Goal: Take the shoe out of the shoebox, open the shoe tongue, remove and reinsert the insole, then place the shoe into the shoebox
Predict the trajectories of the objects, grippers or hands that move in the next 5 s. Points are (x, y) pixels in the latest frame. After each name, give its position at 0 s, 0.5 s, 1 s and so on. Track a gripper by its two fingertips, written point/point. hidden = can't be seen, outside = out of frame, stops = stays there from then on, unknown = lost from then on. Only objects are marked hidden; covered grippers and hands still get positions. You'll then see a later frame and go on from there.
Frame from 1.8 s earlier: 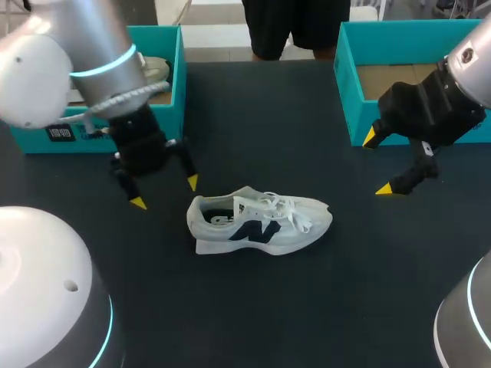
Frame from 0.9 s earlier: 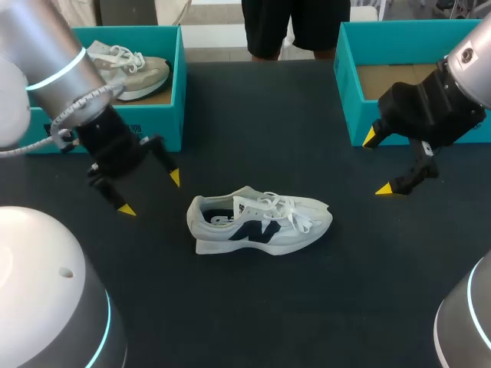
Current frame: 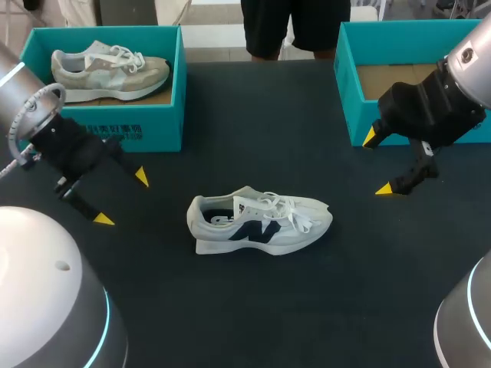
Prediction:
robot's left gripper: (144, 191)/(115, 225) (144, 191)/(115, 225) (138, 196)/(121, 233) (142, 208)/(131, 245) (148, 210)/(141, 245) (152, 209)/(146, 244) (182, 209)/(180, 245) (200, 211)/(200, 246) (207, 213)/(210, 247) (209, 217)/(211, 244) (209, 217)/(211, 244)

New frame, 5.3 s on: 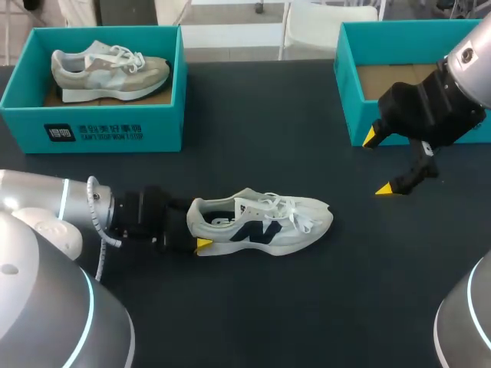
robot's right gripper: (380, 196)/(368, 154) (351, 180)/(358, 139) (312, 163)/(334, 131) (284, 159)/(316, 131) (278, 168)/(317, 149) (275, 185)/(318, 171) (268, 179)/(313, 173) (248, 191)/(291, 189) (230, 208)/(273, 203) (231, 218)/(271, 212) (248, 219)/(285, 211)

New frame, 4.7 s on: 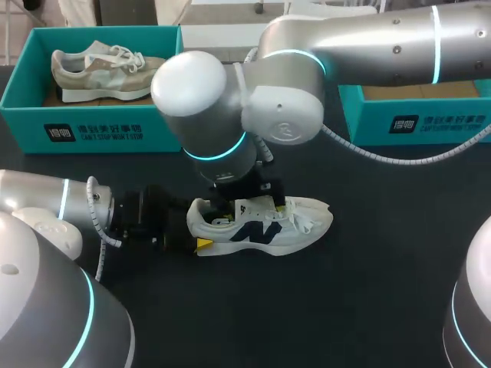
robot's right gripper: (236, 220)/(276, 213) (259, 215)/(284, 209) (283, 212)/(284, 212) (301, 199)/(301, 199) (308, 197)/(308, 196) (313, 208)/(322, 197) (302, 192)/(320, 171) (271, 168)/(283, 143) (245, 175)/(246, 172) (243, 177)/(243, 177) (232, 214)/(232, 214)

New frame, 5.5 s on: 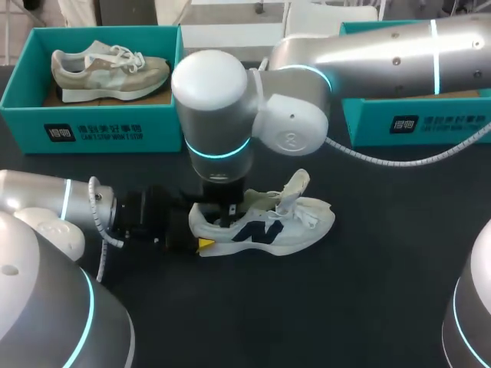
black insole with white logo: (262, 227) (261, 227) (261, 227) (261, 224) (262, 221) (262, 218) (250, 213) (237, 209) stops
robot's right gripper: (233, 223)/(233, 223) (241, 226)/(242, 213) (237, 230)/(238, 218) (239, 230)/(239, 230) (242, 219)/(242, 219) (250, 206)/(250, 206) (229, 195)/(229, 195) (212, 197)/(211, 192) (218, 206)/(214, 179) (226, 210)/(221, 189) (229, 209)/(223, 188)

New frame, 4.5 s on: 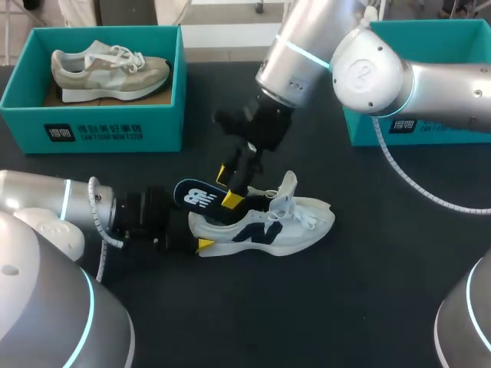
black insole with white logo: (237, 209) (237, 209) (237, 209) (237, 209) (237, 209) (235, 207) (233, 205) (226, 191) (218, 165) (219, 146) (232, 139)
robot's right gripper: (226, 210)/(221, 189) (229, 209)/(223, 188) (226, 209)/(221, 198) (216, 219)/(212, 211) (211, 220)/(210, 220) (211, 218)/(206, 212) (214, 214)/(212, 212) (200, 190)/(200, 189) (198, 181)/(197, 180) (194, 129)/(194, 128) (209, 121)/(208, 120)

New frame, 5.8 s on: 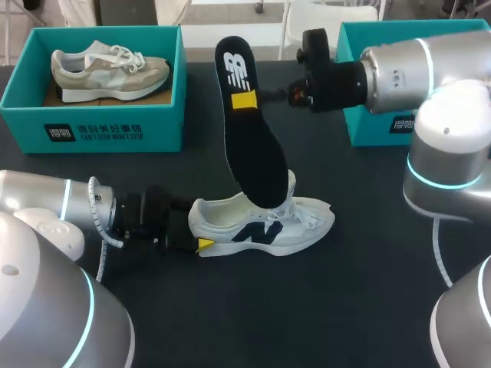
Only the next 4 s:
black insole with white logo: (252, 127) (245, 137) (255, 140) (265, 143) (276, 154) stops
robot's left gripper: (211, 217)/(213, 245) (211, 217)/(213, 245) (211, 217)/(213, 245) (211, 217)/(213, 245) (211, 217)/(213, 245) (211, 217)/(213, 245) (211, 217)/(213, 245) (211, 217)/(213, 245) (200, 211)/(203, 245)
robot's right gripper: (232, 106)/(232, 106) (224, 114)/(224, 114) (233, 120)/(233, 120) (246, 117)/(247, 117) (257, 128)/(257, 128) stops

